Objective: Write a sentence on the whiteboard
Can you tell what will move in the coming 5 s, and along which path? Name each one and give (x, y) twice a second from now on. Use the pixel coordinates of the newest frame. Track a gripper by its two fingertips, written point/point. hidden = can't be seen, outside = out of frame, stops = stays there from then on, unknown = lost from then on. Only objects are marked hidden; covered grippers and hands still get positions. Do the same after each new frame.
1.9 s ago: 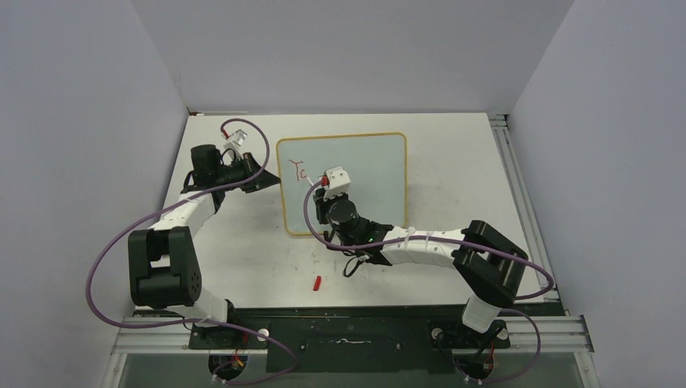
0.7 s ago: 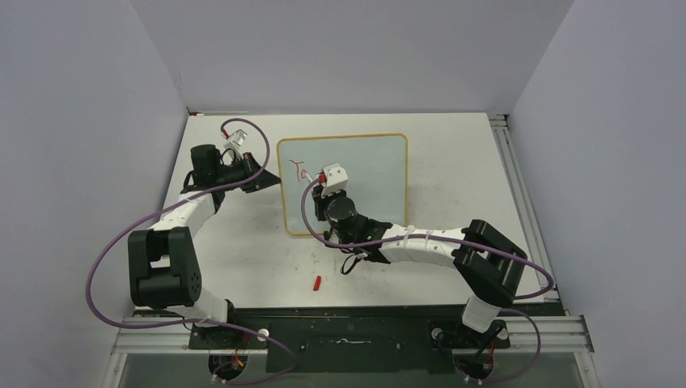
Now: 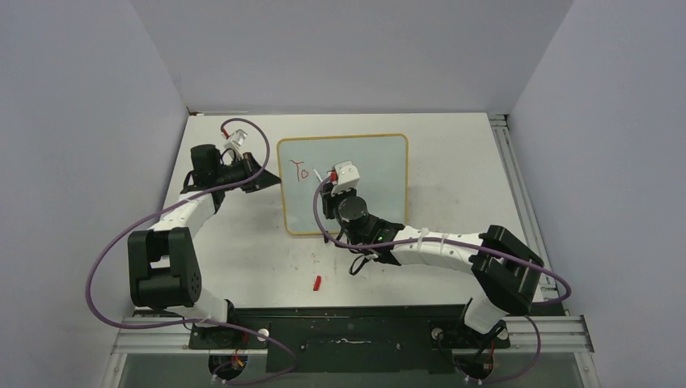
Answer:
robot's right gripper: (323, 188)/(327, 186) (324, 187)/(328, 186) (323, 190)/(328, 188) (320, 191)/(324, 190) (321, 199)/(325, 197) (324, 199)/(328, 197) (324, 190)/(328, 188) (324, 182)/(329, 180) (323, 184)/(328, 183) (325, 194)/(329, 192) (329, 202)/(333, 200)

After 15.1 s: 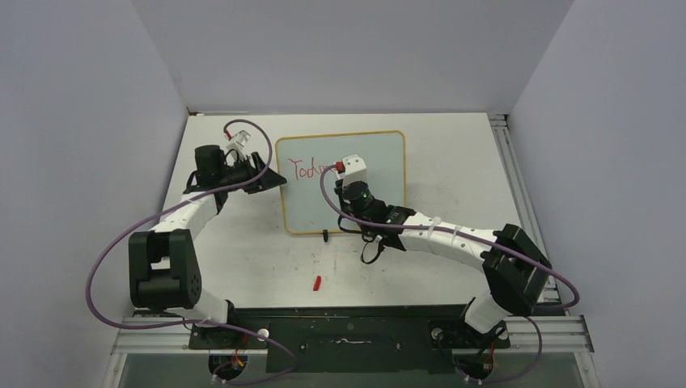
white marker with red tip: (340, 178) (342, 176) (342, 176) (342, 176) (343, 177) (341, 185) (334, 193) (334, 189) (340, 178) (344, 172) (343, 170)
robot's right gripper: (342, 195)/(347, 193) (343, 194)/(347, 192) (344, 194)/(348, 193) (344, 194)/(348, 193) (343, 197)/(347, 196) (341, 207)/(345, 205) (335, 213)/(339, 212) (336, 210)/(340, 208) (342, 194)/(346, 192) (348, 188)/(352, 187) (347, 189)/(351, 188)

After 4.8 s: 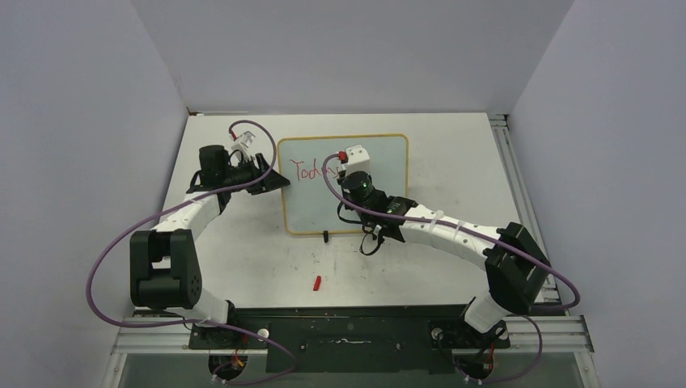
white marker with red tip: (343, 170) (342, 170) (342, 171) (345, 174) (347, 176) (347, 176) (346, 177) (347, 179) (349, 183) (349, 183) (355, 179)
robot's right gripper: (347, 187)/(352, 186) (347, 188)/(352, 187) (348, 190)/(352, 189) (347, 195)/(351, 194) (351, 196)/(356, 194) (353, 196)/(357, 195) (351, 198)/(355, 197) (351, 200)/(356, 198) (355, 205)/(359, 204) (352, 207)/(356, 206) (349, 208)/(354, 207)

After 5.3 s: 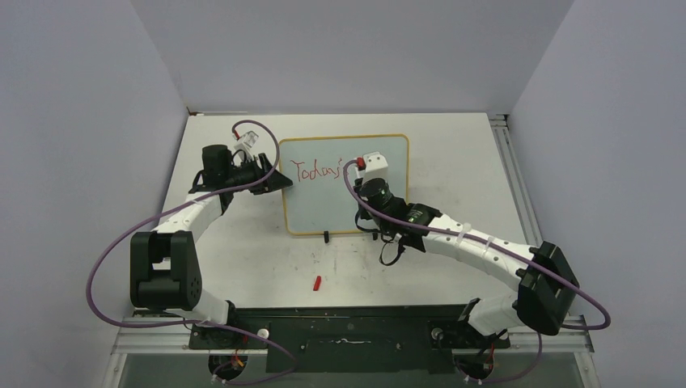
robot's right gripper: (360, 198)/(365, 197) (365, 202)/(369, 201) (366, 203)/(370, 202) (366, 198)/(371, 197) (367, 199)/(371, 198) (368, 201)/(372, 200) (371, 199)/(375, 198) (372, 199)/(376, 198) (370, 202)/(374, 200) (361, 213)/(365, 212) (370, 204)/(375, 203)

